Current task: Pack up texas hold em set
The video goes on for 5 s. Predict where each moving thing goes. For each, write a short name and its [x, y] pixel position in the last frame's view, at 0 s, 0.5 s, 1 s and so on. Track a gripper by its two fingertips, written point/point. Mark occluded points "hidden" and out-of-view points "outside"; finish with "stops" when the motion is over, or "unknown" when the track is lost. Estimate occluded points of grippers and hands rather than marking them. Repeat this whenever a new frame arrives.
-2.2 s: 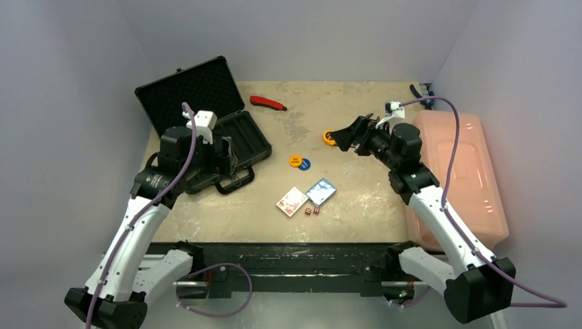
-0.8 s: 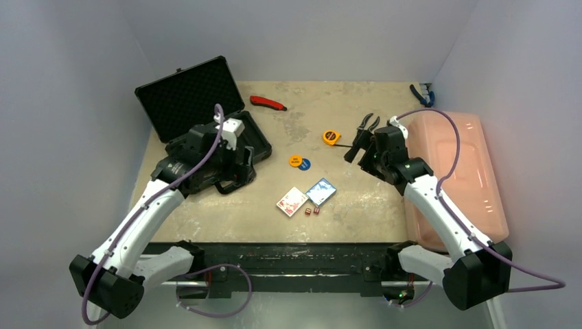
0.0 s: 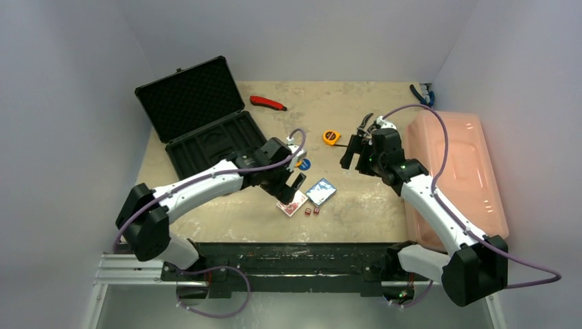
robot's left gripper: [271, 184]/[292, 199] [280, 188]/[297, 203] [283, 191]/[298, 205] [285, 193]/[299, 206] [285, 195]/[299, 209] [286, 195]/[298, 209] [285, 194]/[296, 207] [276, 171]/[287, 186] [244, 147]/[256, 162] [224, 133]/[235, 149] [215, 125]/[225, 140]

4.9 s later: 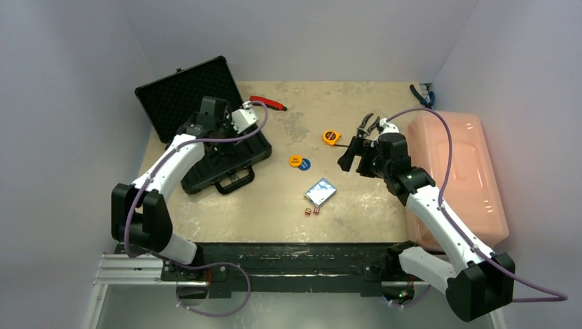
robot's left gripper: [217, 127]/[227, 143] [206, 122]/[216, 136] [208, 123]/[216, 138] [207, 123]/[215, 137] [205, 126]/[213, 140] [207, 128]/[215, 142] [208, 130]/[216, 144] [204, 126]/[216, 147] [195, 107]/[212, 129] [177, 106]/[203, 105] [192, 122]/[207, 118]

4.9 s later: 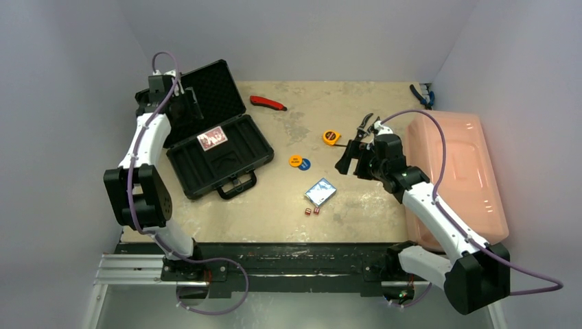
robot's left gripper: [186, 121]/[202, 116] [200, 131]/[212, 128] [203, 129]/[212, 127] [203, 131]/[212, 129] [206, 131]/[216, 129] [203, 133]/[217, 130] [206, 134]/[219, 132] [204, 135]/[219, 134] [204, 136]/[218, 136] [205, 142]/[216, 143] [202, 134]/[219, 136]

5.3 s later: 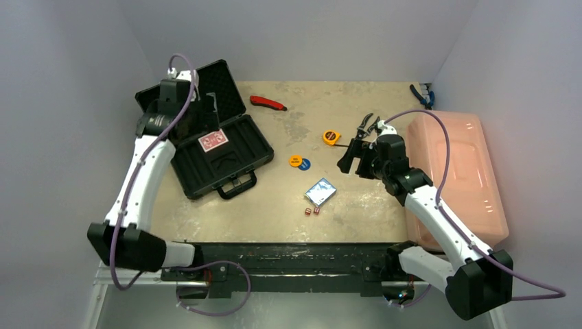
robot's left gripper: [186, 126]/[216, 123] [195, 151]/[222, 145] [206, 156]/[233, 157] [233, 165]/[255, 172] [264, 159]/[285, 165] [281, 155]/[301, 159] [284, 156]/[304, 159] [283, 160]/[305, 162] [287, 159]/[306, 159] [286, 160]/[301, 159] [288, 160]/[300, 160]
robot's right gripper: [339, 163]/[363, 167] [338, 162]/[362, 166] [339, 165]/[362, 175] [342, 161]/[366, 171] [346, 161]/[371, 169] [345, 173]/[370, 181] [345, 179]/[369, 187] [343, 178]/[367, 186] stops

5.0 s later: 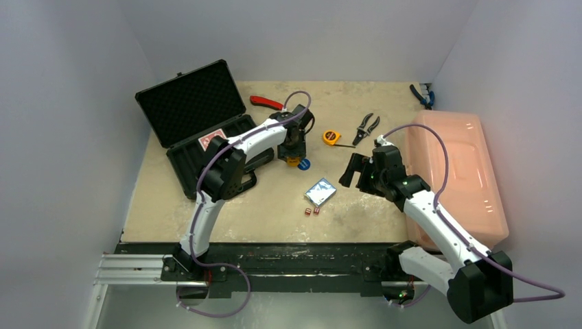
yellow big blind button: [293, 161] [292, 163] [291, 162] [286, 157] [256, 144] [227, 137] [215, 135] [212, 136] [212, 138] [213, 139] hidden
robot's left gripper: [288, 160]/[300, 160] [288, 162]/[299, 161] [289, 162]/[301, 162] [281, 155]/[293, 155] [247, 143]/[260, 141] [218, 137]/[231, 134] [208, 138]/[220, 134] [207, 138]/[218, 134] [206, 138]/[218, 133] [200, 141]/[221, 133] [212, 128]/[238, 124]

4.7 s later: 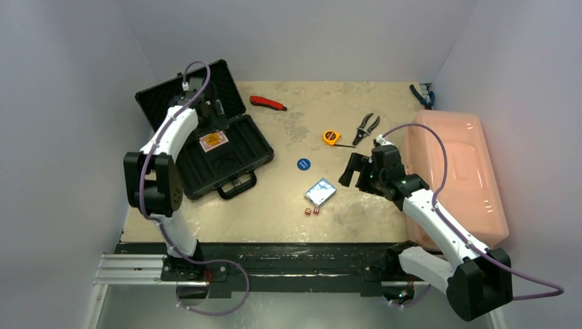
robot's left gripper: [200, 139]/[223, 132] [221, 134]/[249, 133] [261, 148]/[286, 160] [292, 169]/[313, 186] [300, 167]/[323, 182] [291, 166]/[314, 178] [293, 162]/[314, 170] [296, 160]/[313, 165] [296, 162]/[311, 166] stops
robot's right gripper: [340, 180]/[364, 186] [340, 180]/[364, 186] [341, 179]/[365, 185] [352, 172]/[377, 181] [358, 165]/[383, 175] stops

